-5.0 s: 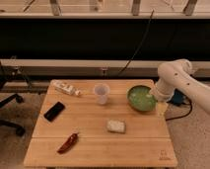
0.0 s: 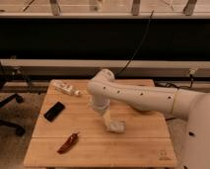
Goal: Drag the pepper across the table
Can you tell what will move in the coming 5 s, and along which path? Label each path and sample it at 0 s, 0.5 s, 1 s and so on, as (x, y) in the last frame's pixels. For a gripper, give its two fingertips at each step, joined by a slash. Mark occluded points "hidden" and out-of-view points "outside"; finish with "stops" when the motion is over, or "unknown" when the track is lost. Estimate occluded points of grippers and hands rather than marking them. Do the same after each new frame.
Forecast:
robot's right gripper: (105, 126)/(88, 112) (97, 129)/(79, 117) (92, 133)/(73, 121) (88, 136)/(70, 125) (88, 136)/(70, 126) (89, 136)/(70, 126) (89, 136)/(70, 126) (89, 135)/(71, 125) (84, 140)/(64, 131) (80, 143)/(60, 134) (75, 146)/(63, 140)

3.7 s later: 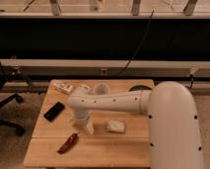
red chili pepper: (69, 144) (69, 144) (69, 144) (67, 144) (69, 144) (72, 142) (76, 138) (79, 136) (81, 134) (85, 132) (91, 128)
robot's right gripper: (89, 135)/(71, 126) (82, 141)/(62, 133) (79, 145)/(60, 136) (73, 146)/(66, 143) (70, 145)/(69, 145) (74, 140)/(73, 139) (78, 137)/(77, 136) (81, 135)/(80, 135) (84, 134)/(82, 133) (88, 131)/(86, 130) (93, 128)/(92, 127)

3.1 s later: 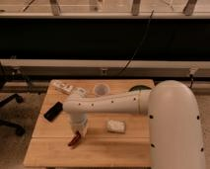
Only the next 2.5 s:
red chili pepper: (76, 137) (79, 136) (81, 134) (86, 131) (93, 127) (99, 124)
robot's right gripper: (79, 137)/(77, 136) (81, 135)/(80, 134) (84, 133)/(83, 133) (88, 131)/(87, 130) (95, 127)/(94, 127) (100, 125)/(99, 124)

